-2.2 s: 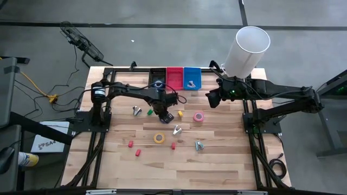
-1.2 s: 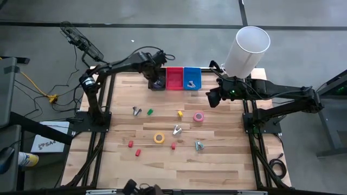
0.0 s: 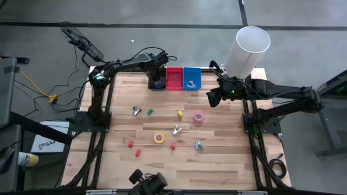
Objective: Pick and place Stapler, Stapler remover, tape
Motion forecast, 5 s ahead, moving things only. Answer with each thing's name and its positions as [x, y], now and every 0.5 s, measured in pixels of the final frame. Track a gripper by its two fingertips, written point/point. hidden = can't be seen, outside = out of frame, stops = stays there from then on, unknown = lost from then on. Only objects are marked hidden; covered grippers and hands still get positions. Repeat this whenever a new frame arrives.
robot's left gripper: [155, 79]/[156, 79] [155, 81]/[156, 81] [155, 82]/[156, 83] [157, 78]/[159, 80] [155, 77]/[158, 81] [155, 72]/[159, 76] [150, 65]/[155, 69] [146, 70]/[150, 75] [147, 73]/[151, 79] stops
robot's right gripper: [207, 93]/[210, 91] [207, 93]/[210, 91] [207, 93]/[210, 91] [207, 93]/[211, 91] [207, 93]/[211, 91] [207, 94]/[210, 92] [203, 105]/[206, 101] [202, 117]/[205, 115] [201, 127]/[206, 124] [197, 138]/[204, 135] [197, 148]/[205, 145]

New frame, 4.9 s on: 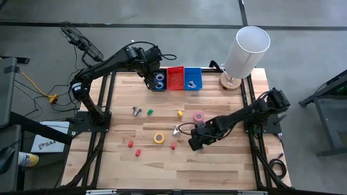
robot's left gripper: [148, 73]/[151, 79] [147, 73]/[151, 79] [147, 73]/[150, 79] [147, 74]/[150, 80] [147, 74]/[150, 80] [147, 74]/[150, 80] [147, 74]/[150, 80] [146, 73]/[149, 79] [139, 72]/[143, 78] [138, 86]/[142, 90] [134, 84]/[138, 87]
robot's right gripper: [197, 147]/[204, 144] [196, 148]/[204, 145] [195, 147]/[202, 144] [192, 145]/[200, 143] [193, 147]/[201, 145] [196, 149]/[202, 147] [199, 149]/[201, 148] [196, 137]/[198, 136] [195, 104]/[197, 103] [193, 80]/[195, 79] [193, 80]/[195, 80]

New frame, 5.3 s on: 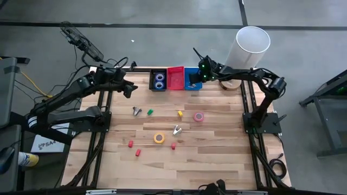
robot's right gripper: [193, 79]/[195, 79] [190, 81]/[192, 81] [189, 82]/[192, 82] [187, 82]/[193, 82] [186, 82]/[192, 81] [191, 103]/[195, 98] [195, 118]/[195, 110] [199, 123]/[198, 115] [200, 125]/[199, 117] stops

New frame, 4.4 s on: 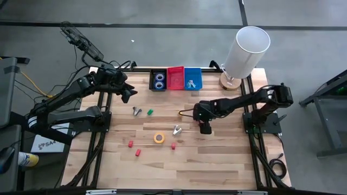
pink tape roll: hidden hidden hidden [190, 120] [185, 111] [183, 96] [185, 85] [184, 81] [171, 83] [165, 85] [164, 87]
robot's left gripper: [134, 88]/[137, 92] [134, 88]/[137, 92] [134, 88]/[137, 92] [135, 88]/[137, 92] [141, 84]/[143, 88] [155, 77]/[156, 82] [164, 73]/[164, 79] [166, 72]/[167, 79] [167, 76]/[167, 83] stops
robot's right gripper: [198, 125]/[198, 118] [199, 125]/[199, 119] [199, 126]/[199, 123] [194, 127]/[194, 126] [182, 116]/[182, 115] [183, 101]/[183, 100] [188, 88]/[187, 87] [185, 86]/[184, 85] [172, 86]/[171, 85] [165, 91]/[165, 90] [164, 93]/[164, 92]

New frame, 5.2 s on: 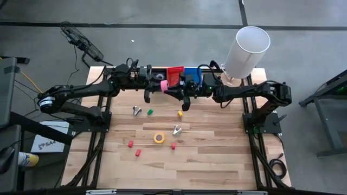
pink tape roll: [164, 87] [164, 87] [160, 82] [155, 77] [157, 74] [159, 75] stops
robot's left gripper: [168, 81]/[168, 82] [168, 81]/[168, 82] [161, 72]/[161, 73] [153, 74]/[153, 75] [153, 72]/[154, 72] [155, 73]/[155, 74] [156, 73]/[157, 74] stops
robot's right gripper: [164, 93]/[164, 92] [165, 94]/[164, 90] [173, 87]/[173, 82] [186, 76]/[188, 72] [190, 76]/[193, 73] [193, 80]/[197, 78] stops

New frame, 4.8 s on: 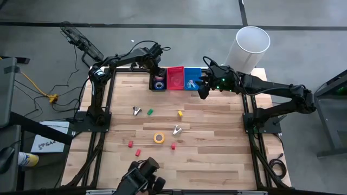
robot's left gripper: [156, 74]/[158, 75] [154, 71]/[157, 73] [151, 65]/[154, 68] [146, 60]/[148, 62] [137, 61]/[140, 63] [137, 69]/[140, 72] [138, 85]/[140, 89] [147, 106]/[148, 109] [151, 123]/[150, 127] [157, 135]/[151, 141] [160, 138]/[154, 143]
robot's right gripper: [195, 82]/[198, 79] [195, 82]/[199, 79] [195, 82]/[198, 79] [196, 83]/[199, 80] [196, 84]/[199, 80] [195, 86]/[198, 82] [197, 89]/[200, 85] [197, 91]/[200, 87] [197, 93]/[199, 89] [197, 95]/[199, 91] [196, 97]/[198, 93]

